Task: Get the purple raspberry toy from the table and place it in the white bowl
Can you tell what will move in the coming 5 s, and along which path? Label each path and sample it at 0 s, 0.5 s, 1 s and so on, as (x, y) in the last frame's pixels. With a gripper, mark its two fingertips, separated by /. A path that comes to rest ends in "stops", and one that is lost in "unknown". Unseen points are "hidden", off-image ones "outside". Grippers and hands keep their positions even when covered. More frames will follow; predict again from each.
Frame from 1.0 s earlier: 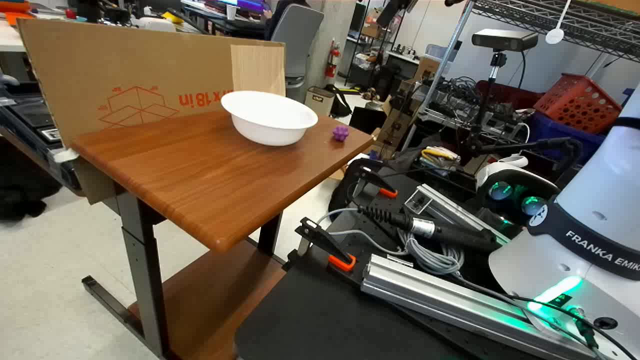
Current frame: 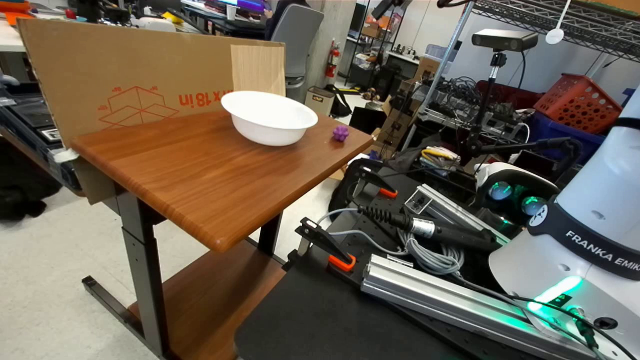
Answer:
purple raspberry toy: (340, 133) (340, 133) (340, 133) (340, 133) (340, 133) (340, 133) (340, 133) (340, 132) (319, 86) (301, 93) (283, 109)
gripper: (374, 17)/outside (396, 52)/(372, 25) (389, 92)/(363, 69) (375, 116)/(348, 98) (365, 123)/(337, 109) (360, 128)/(332, 117) (354, 136)/(329, 128) (348, 137)/(333, 132) (329, 95)/(313, 88) (274, 45)/(253, 34) (275, 96)/(254, 88)

